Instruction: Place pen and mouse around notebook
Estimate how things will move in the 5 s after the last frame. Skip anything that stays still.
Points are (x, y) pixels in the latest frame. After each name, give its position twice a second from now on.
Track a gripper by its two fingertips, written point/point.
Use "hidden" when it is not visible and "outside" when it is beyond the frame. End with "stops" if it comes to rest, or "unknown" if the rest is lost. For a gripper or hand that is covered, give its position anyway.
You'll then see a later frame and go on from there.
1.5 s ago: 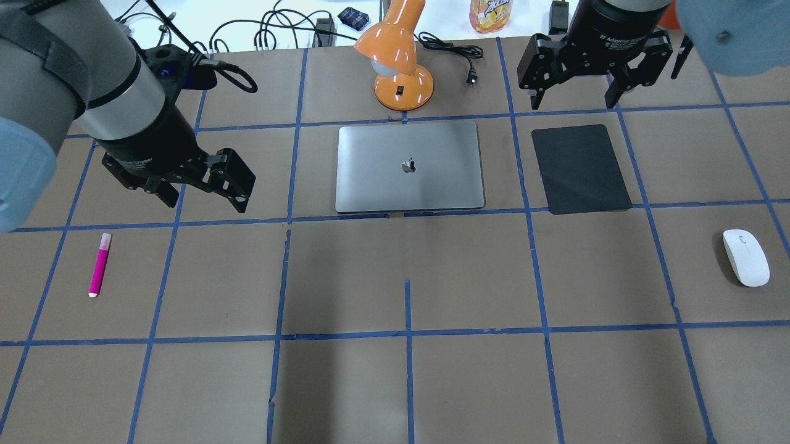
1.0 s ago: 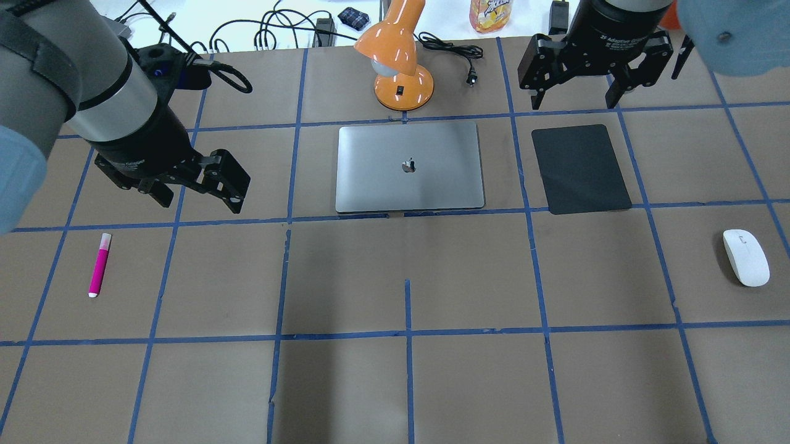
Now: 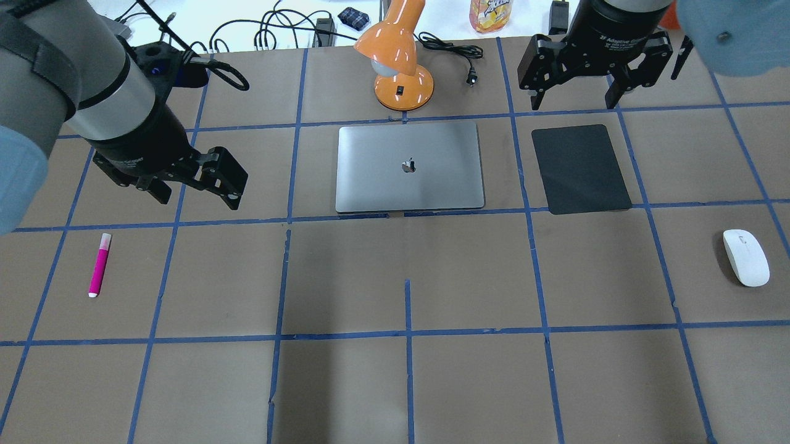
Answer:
white computer mouse: (746, 258) (746, 258) (746, 258) (746, 258) (746, 258) (746, 258) (746, 258) (746, 258) (749, 247) (704, 192) (624, 142)
robot's left gripper: (172, 199)/(236, 204) (170, 195)/(233, 200) (138, 191)/(200, 194) (103, 198)/(162, 201) (65, 219)/(118, 223) (47, 242)/(98, 246) (38, 260)/(87, 262) (32, 280)/(78, 277) (39, 278)/(83, 274) (59, 275)/(103, 266) (68, 268)/(110, 259)
robot's right gripper: (536, 104)/(604, 104) (544, 102)/(612, 101) (645, 104)/(712, 105) (749, 150)/outside (750, 199)/outside (732, 242)/(780, 242) (723, 256)/(769, 255) (726, 256)/(761, 255) (730, 249)/(761, 248) (693, 190)/(723, 186) (605, 140)/(634, 136)

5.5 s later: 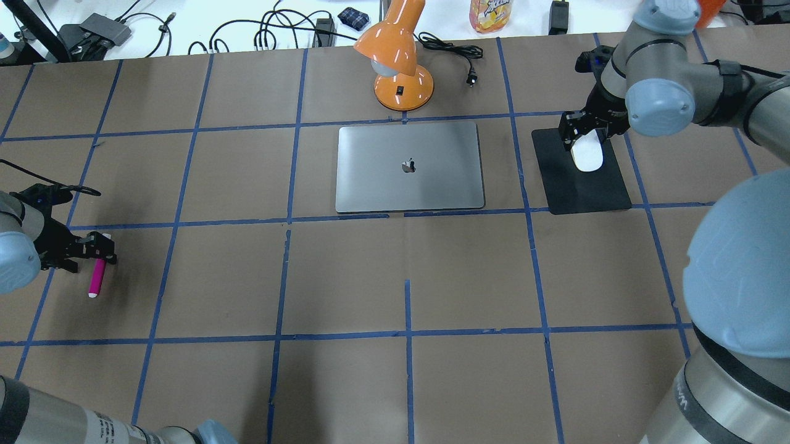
pink marker pen: (99, 265) (100, 264) (94, 261) (91, 259) (91, 257) (90, 254) (95, 245) (116, 215) (190, 196) (284, 201) (345, 212)
white computer mouse: (585, 147) (581, 160) stops
robot's left gripper: (76, 268)/(115, 260) (96, 265)/(115, 261) (101, 260)/(106, 259) (98, 258)/(103, 257) (98, 256)/(103, 255) (95, 252)/(103, 251) (91, 249)/(100, 247) (114, 218)/(123, 214) (193, 201)/(201, 195) (278, 206)/(284, 200) (338, 220)/(343, 212)
robot's right gripper: (568, 145)/(595, 143) (564, 160)/(591, 158) (565, 161)/(592, 160) (566, 164)/(599, 163) (572, 136)/(618, 133) (563, 105)/(622, 104) (536, 106)/(607, 109) (530, 92)/(601, 94) stops

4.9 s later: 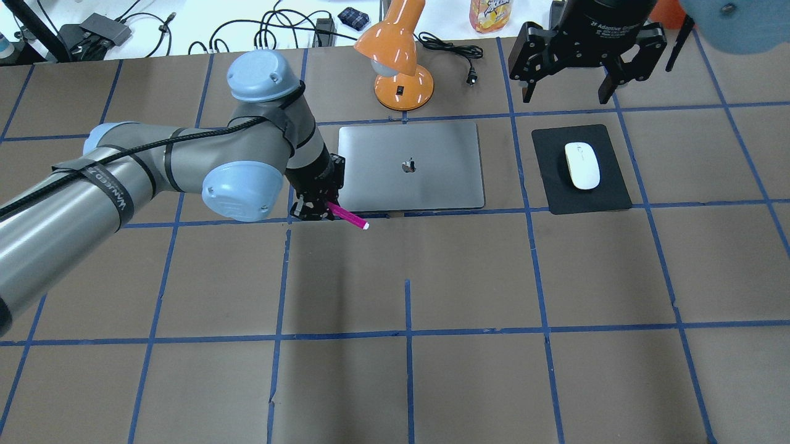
pink marker pen: (337, 211) (384, 221) (410, 238) (411, 248) (411, 256) stops
robot's left gripper: (330, 218)/(335, 210) (380, 229)/(381, 221) (405, 247)/(406, 238) (407, 249)/(407, 240) (407, 257)/(409, 232) (390, 245)/(404, 209) (330, 201)/(368, 173) (280, 176)/(328, 164) (221, 161)/(277, 161) (167, 170)/(226, 174) (153, 180)/(215, 185)

